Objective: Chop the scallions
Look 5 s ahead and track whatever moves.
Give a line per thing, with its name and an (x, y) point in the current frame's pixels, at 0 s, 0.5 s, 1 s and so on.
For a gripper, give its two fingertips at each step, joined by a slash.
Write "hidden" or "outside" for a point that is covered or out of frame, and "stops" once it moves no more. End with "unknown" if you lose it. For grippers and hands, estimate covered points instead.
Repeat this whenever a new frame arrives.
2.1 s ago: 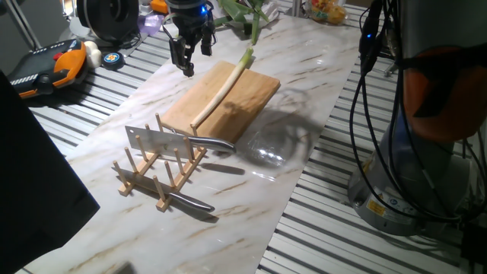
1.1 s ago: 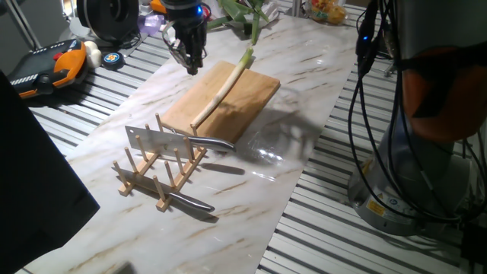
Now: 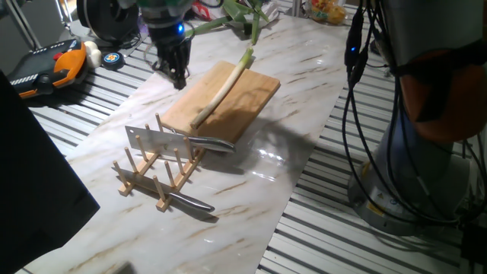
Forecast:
gripper: (179, 87)/(179, 87) (175, 97)/(175, 97) (175, 115)/(176, 114) (172, 122)/(172, 121) (165, 125)/(168, 123) (162, 131)/(165, 127) (162, 133)/(165, 129) (164, 138)/(166, 133) (165, 140)/(168, 134) (168, 145)/(171, 140) (168, 144)/(171, 140)

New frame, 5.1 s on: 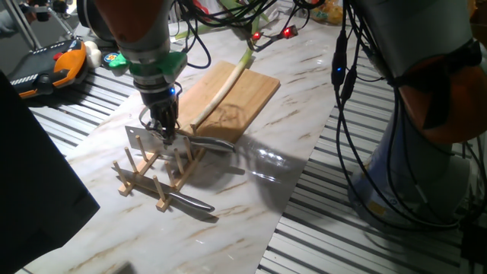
steel cleaver: (174, 143) (174, 143) (174, 142) (174, 139) (173, 130) (173, 119) (172, 114) (175, 109) (182, 100) (189, 94) (196, 95)
gripper: (168, 144)/(170, 140) (168, 143)/(170, 140) (168, 141)/(168, 141) (168, 138)/(169, 138) (168, 132)/(168, 132) (166, 116)/(166, 115) (163, 111)/(164, 110) (166, 105)/(166, 105) (174, 97)/(175, 96) (182, 91)/(182, 90) (189, 92)/(190, 91)

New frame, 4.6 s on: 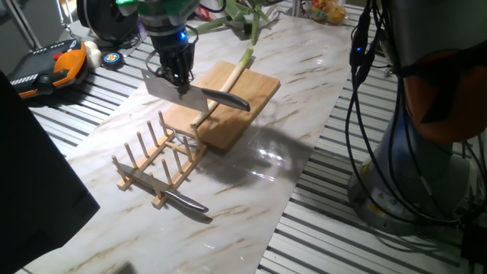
steel cleaver: (190, 94) (197, 95) (197, 97) (197, 98) (196, 98) (196, 98) (195, 100) stops
gripper: (183, 91)/(183, 90) (191, 92)/(192, 91) (193, 93)/(193, 93) (192, 95)/(192, 94) (191, 95)/(192, 94) (192, 96)/(192, 96) (191, 99)/(191, 98) stops

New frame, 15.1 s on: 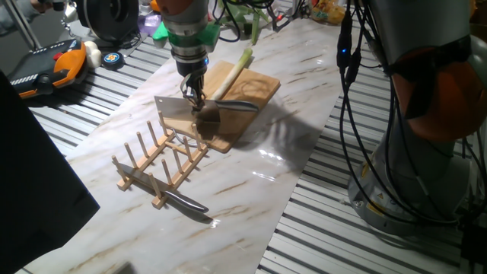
steel cleaver: (200, 108) (200, 109) (202, 108) (202, 109) (201, 109) (200, 107) (201, 105) (201, 104) (201, 99) (202, 94) (203, 96)
gripper: (198, 109)/(198, 109) (197, 111)/(198, 110) (199, 110)/(199, 110) (200, 112)/(200, 111) (199, 112)/(199, 111) (198, 110)/(198, 110) (199, 108)/(199, 107) (199, 108)/(199, 107) (199, 102)/(199, 101) (199, 96)/(199, 96) (200, 98)/(200, 98)

